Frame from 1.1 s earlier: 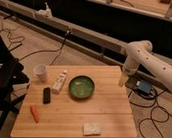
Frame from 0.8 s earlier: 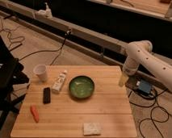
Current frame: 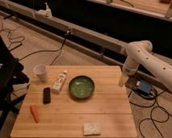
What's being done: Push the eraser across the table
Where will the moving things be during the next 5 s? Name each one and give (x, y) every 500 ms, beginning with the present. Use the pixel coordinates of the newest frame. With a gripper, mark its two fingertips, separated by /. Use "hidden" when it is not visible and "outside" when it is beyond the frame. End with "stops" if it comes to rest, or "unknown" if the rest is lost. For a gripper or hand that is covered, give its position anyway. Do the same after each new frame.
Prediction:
robot's right gripper: (121, 88)/(127, 76) (121, 88)/(127, 76) (121, 87)/(127, 77) (122, 83)/(124, 81) (108, 84)/(109, 83) (99, 85)/(100, 85) (98, 82)/(99, 81) (85, 87)/(86, 87) (70, 95)/(71, 95) (69, 96)/(70, 95) (64, 92)/(65, 92)

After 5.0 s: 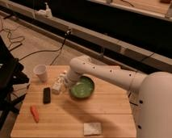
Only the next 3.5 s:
black eraser: (47, 95) (47, 95) (47, 95) (47, 95) (45, 96) (41, 97) (35, 98) (32, 98)
robot's right gripper: (64, 92)/(65, 92) (58, 93)/(58, 93) (56, 95)/(57, 95) (53, 95)/(54, 94) (50, 96)/(50, 96) (45, 98)/(46, 97) (40, 98)/(40, 98) (36, 97)/(37, 97)

